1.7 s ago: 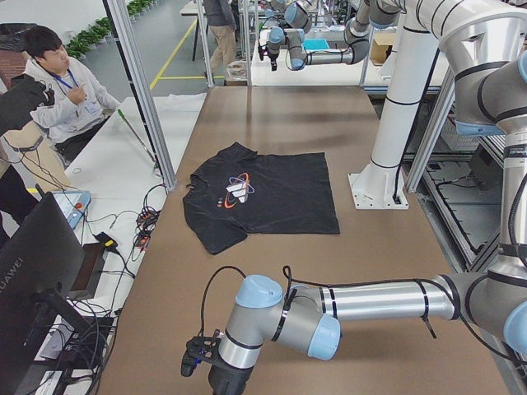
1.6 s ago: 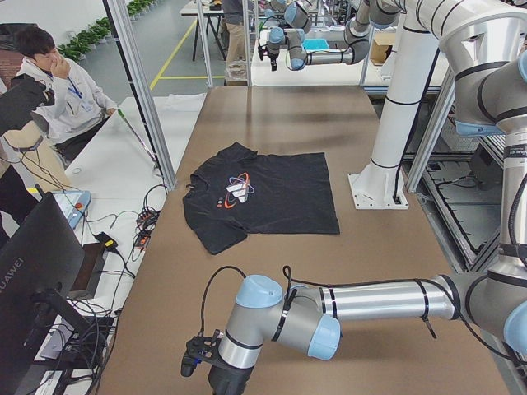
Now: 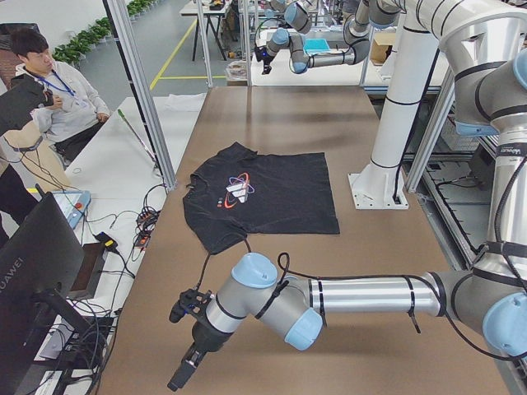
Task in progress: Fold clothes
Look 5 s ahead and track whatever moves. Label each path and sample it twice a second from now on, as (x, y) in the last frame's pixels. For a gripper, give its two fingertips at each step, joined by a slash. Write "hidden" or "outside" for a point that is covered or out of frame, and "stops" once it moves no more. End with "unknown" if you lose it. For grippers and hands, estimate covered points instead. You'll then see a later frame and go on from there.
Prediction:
left gripper: (171, 390)/(175, 383) (173, 332)/(177, 325) (176, 277)/(179, 271) (188, 265)/(191, 260) (193, 266)/(196, 260) (197, 267)/(201, 261) (202, 261)/(205, 256) (204, 258)/(206, 255) (206, 253)/(208, 252) (209, 243)/(211, 242) (213, 232)/(215, 230)
right gripper: (263, 74)/(268, 74) (250, 99)/(256, 98) (239, 123)/(245, 121) (240, 128)/(245, 124) stops

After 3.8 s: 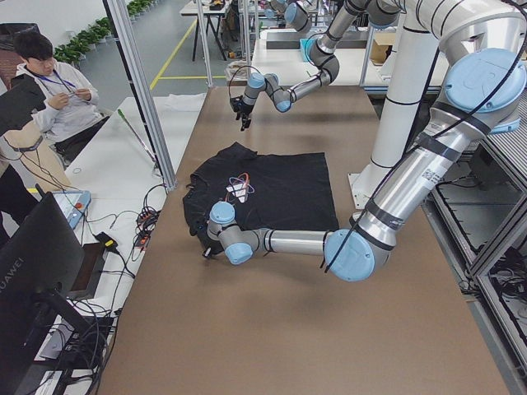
left gripper: (205, 257)/(207, 255) (208, 247)/(210, 245) (211, 237)/(213, 235) (220, 219)/(221, 218) (229, 200)/(231, 198) (233, 195)/(235, 193) stops
right gripper: (241, 131)/(247, 128) (241, 131)/(247, 128) (241, 131)/(247, 128) (241, 131)/(247, 128) (241, 131)/(247, 128) (242, 131)/(248, 128) (241, 134)/(245, 131) (238, 139)/(240, 136) (237, 143)/(239, 140) stops

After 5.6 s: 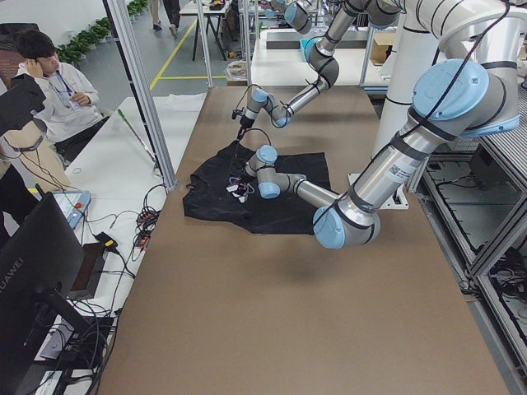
left gripper: (235, 195)/(236, 193) (235, 195)/(236, 193) (236, 196)/(234, 193) (236, 197)/(232, 192) (250, 199)/(244, 195) (265, 202)/(259, 198) (281, 204)/(273, 201) (327, 222)/(319, 219) (340, 236)/(332, 232) (347, 243)/(340, 239) (345, 239)/(340, 236)
right gripper: (237, 142)/(239, 141) (233, 142)/(235, 142) (232, 151)/(234, 150) (231, 160)/(232, 159) (244, 161)/(246, 159) (260, 161)/(262, 159) (275, 161)/(277, 158) (311, 150)/(314, 148) (314, 147)/(317, 146) stops

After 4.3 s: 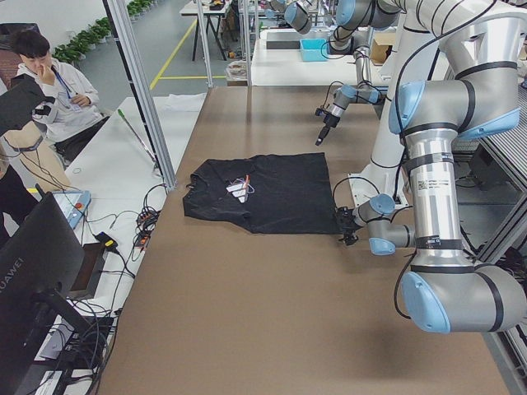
black printed T-shirt: (263, 193) (263, 193) (263, 193) (263, 193) (263, 193) (263, 193) (263, 193) (263, 191) (260, 190) (254, 190) (249, 189)
left gripper: (348, 244)/(340, 240) (346, 240)/(340, 237) (343, 236)/(339, 234) (342, 234)/(339, 232) (342, 233)/(339, 232) (342, 232)/(339, 230) (342, 231)/(339, 229) (341, 225)/(339, 223) (333, 214)/(331, 213) (320, 201)/(318, 199) (307, 187)/(305, 186)
right gripper: (316, 146)/(319, 144) (316, 146)/(319, 144) (316, 146)/(319, 145) (317, 148)/(320, 147) (321, 153)/(323, 151) (322, 153)/(324, 151) (323, 152)/(325, 151) (324, 149)/(325, 148) (317, 143)/(319, 142) (306, 136)/(308, 136) (296, 130)/(297, 129)

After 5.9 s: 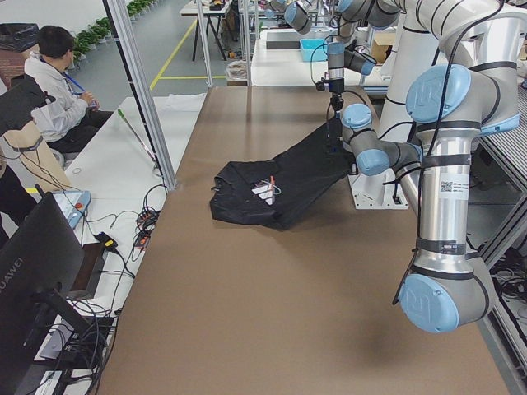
black printed T-shirt: (278, 182) (285, 187) (290, 192) (285, 193) (280, 196) (275, 198) (271, 200) stops
left gripper: (352, 174)/(350, 173) (337, 177)/(335, 176) (322, 180)/(319, 180) (301, 184)/(299, 183) (280, 199)/(278, 198) (258, 216)/(257, 214) (247, 231)/(246, 227) (264, 239)/(263, 234) (279, 244)/(278, 238) (288, 245)/(288, 240) (298, 246)/(298, 242)
right gripper: (337, 116)/(338, 116) (329, 121)/(331, 121) (321, 126)/(323, 126) (303, 129)/(305, 129) (288, 137)/(289, 137) (272, 146)/(274, 146) (261, 153)/(262, 152) stops

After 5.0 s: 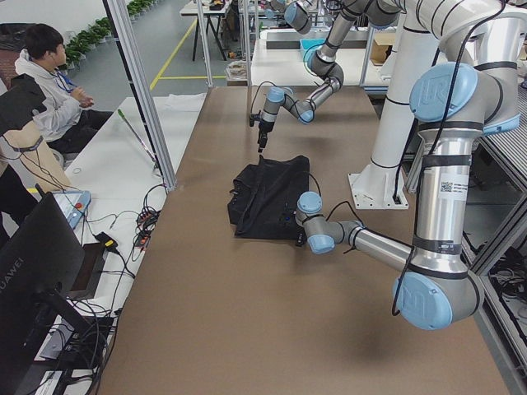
black printed T-shirt: (271, 200) (268, 201) (266, 201) (260, 200) (248, 195) (237, 193) (236, 194) stops
left gripper: (298, 246)/(299, 242) (291, 244)/(292, 241) (283, 243)/(284, 241) (263, 238)/(265, 237) (225, 224)/(227, 223) (192, 203)/(194, 201) (186, 207)/(189, 205) (181, 213)/(185, 209) (177, 217)/(181, 212) stops
right gripper: (259, 153)/(262, 151) (259, 153)/(262, 151) (259, 153)/(262, 151) (259, 153)/(262, 151) (259, 153)/(262, 151) (259, 153)/(262, 151) (263, 157)/(266, 156) (266, 162)/(270, 162) (269, 166)/(274, 167) stops

